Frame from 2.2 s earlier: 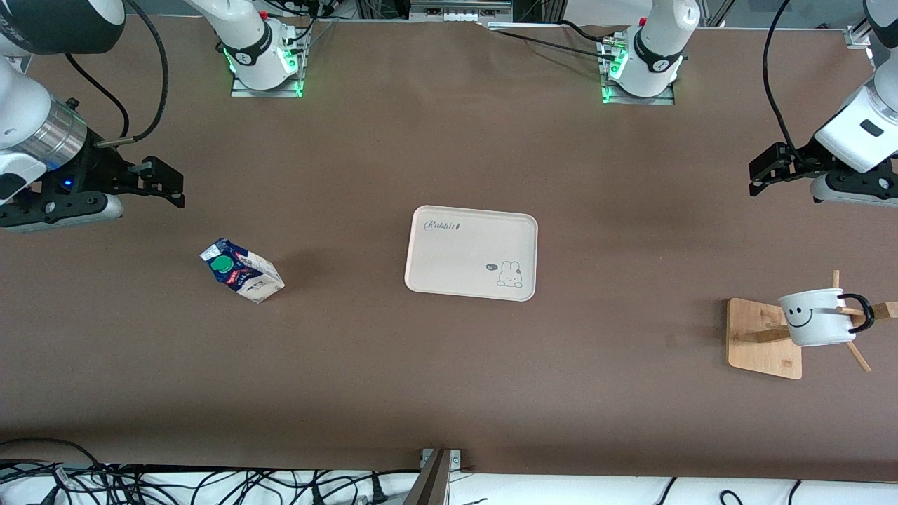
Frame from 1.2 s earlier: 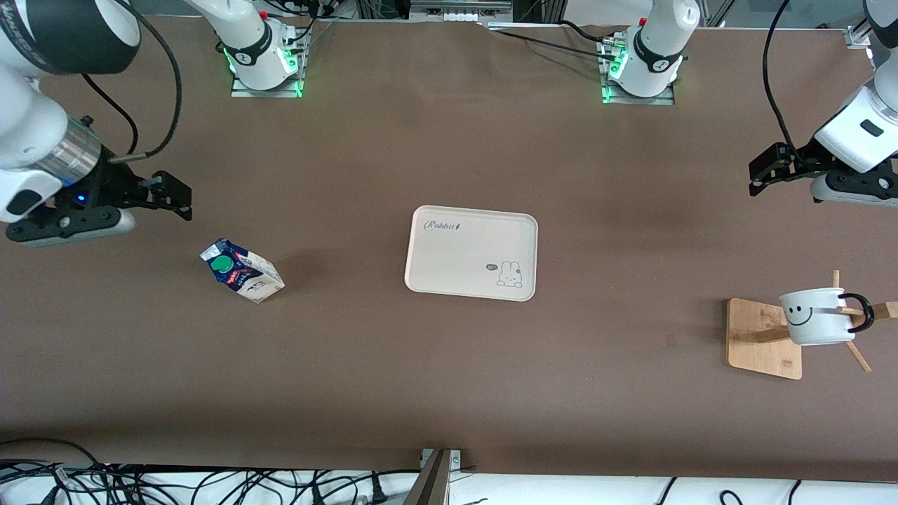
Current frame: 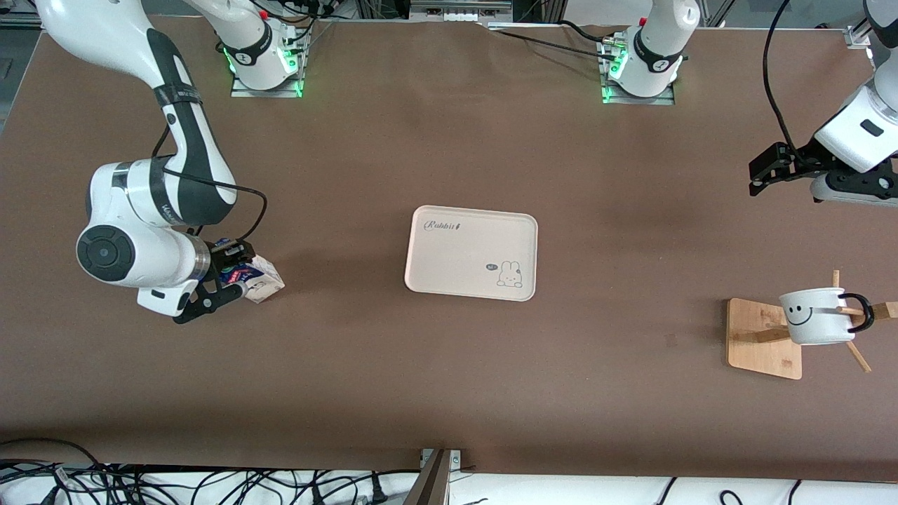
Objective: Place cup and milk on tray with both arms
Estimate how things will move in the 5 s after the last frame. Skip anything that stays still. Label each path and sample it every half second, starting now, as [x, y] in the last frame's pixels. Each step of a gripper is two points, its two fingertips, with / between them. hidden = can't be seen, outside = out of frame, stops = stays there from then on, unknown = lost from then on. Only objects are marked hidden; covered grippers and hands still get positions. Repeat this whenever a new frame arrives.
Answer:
blue and white milk carton: [243, 271] [261, 271] [369, 243] [426, 233] stops
robot's left gripper: [753, 192]/[811, 198] [753, 192]/[811, 198] [753, 192]/[811, 198] [753, 192]/[811, 198] [754, 189]/[813, 195] [762, 229]/[821, 234] [790, 254]/[841, 241] [786, 280]/[829, 265] [788, 277]/[821, 261] [788, 315]/[814, 297] [793, 318]/[803, 308]
robot's right gripper: [219, 270]/[248, 257] [242, 267]/[259, 260] [356, 230]/[375, 227] [417, 221]/[435, 220] [416, 229]/[438, 229] [393, 232]/[437, 238] [269, 216]/[318, 220] [161, 179]/[214, 179] [120, 173]/[172, 169] [117, 178]/[171, 174] [116, 179]/[172, 174]

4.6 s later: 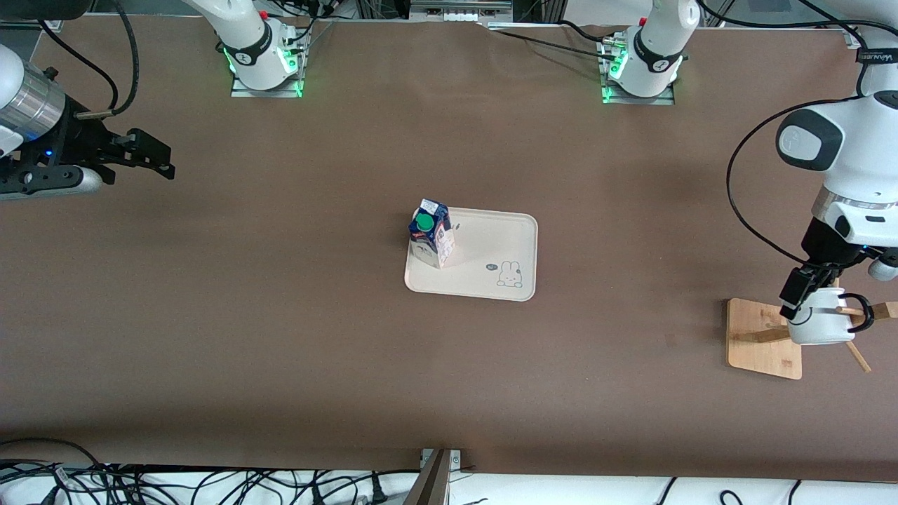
white smiley mug: [821, 317] [822, 323] [816, 319] [806, 310] [749, 280] [675, 242] [613, 213] [600, 212] hidden hidden hidden
robot's left gripper: [788, 317]/[812, 300] [793, 318]/[802, 310] [790, 314]/[791, 312] [776, 300]/[778, 299] [730, 272]/[733, 271] [653, 211]/[657, 211] [610, 185]/[614, 185] [579, 194]/[583, 194] [514, 227]/[518, 226] [493, 228]/[496, 227] [494, 232]/[497, 231]
robot's right gripper: [116, 179]/[170, 174] [116, 179]/[172, 174] [112, 186]/[170, 181] [110, 191]/[168, 185] [110, 193]/[168, 188] [122, 202]/[181, 195] stops

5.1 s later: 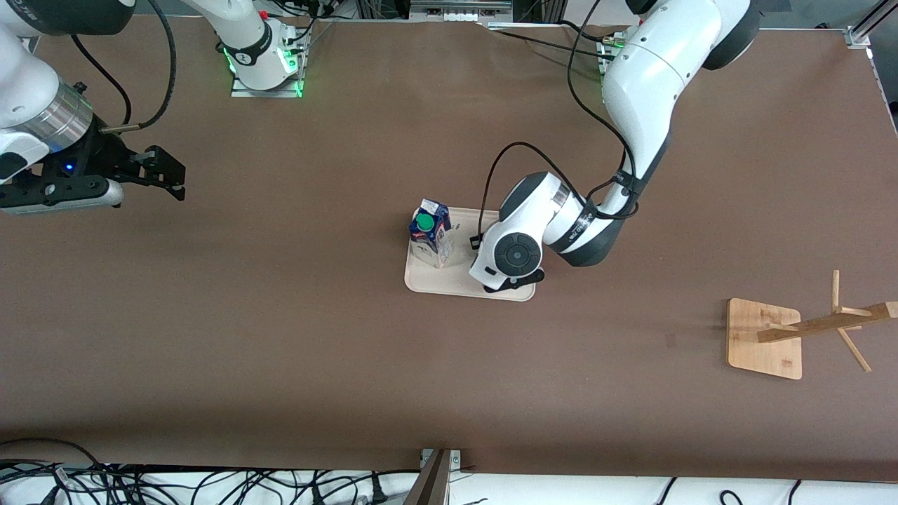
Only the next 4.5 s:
robot's left gripper: [494, 232]/[497, 231] [494, 237]/[512, 233] [507, 236]/[548, 228] [587, 225]/[637, 224] [700, 230]/[755, 225] [746, 216]/[805, 214] [753, 193]/[810, 190] [742, 179]/[799, 177] stops

